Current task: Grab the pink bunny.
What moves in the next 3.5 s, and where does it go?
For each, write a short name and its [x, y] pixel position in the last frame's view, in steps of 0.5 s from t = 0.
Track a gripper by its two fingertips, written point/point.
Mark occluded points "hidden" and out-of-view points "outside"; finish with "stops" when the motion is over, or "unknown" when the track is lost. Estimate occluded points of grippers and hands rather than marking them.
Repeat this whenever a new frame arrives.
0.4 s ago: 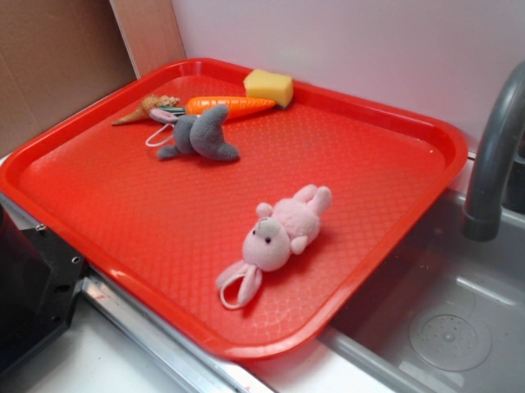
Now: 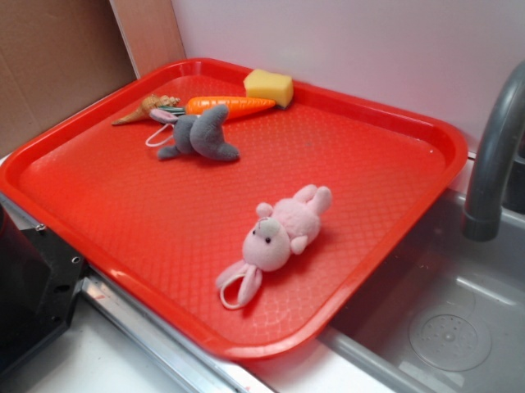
pink plush bunny: [276, 241] [276, 241] [276, 241] [276, 241] [279, 245] [274, 244] [197, 116] [111, 7]
robot's right gripper: outside [46, 12]/[109, 9] [160, 90]/[223, 86] [245, 177]/[304, 196] [268, 240]/[323, 272] [277, 254]/[318, 280] [202, 128]/[247, 134] [86, 13]/[134, 4]

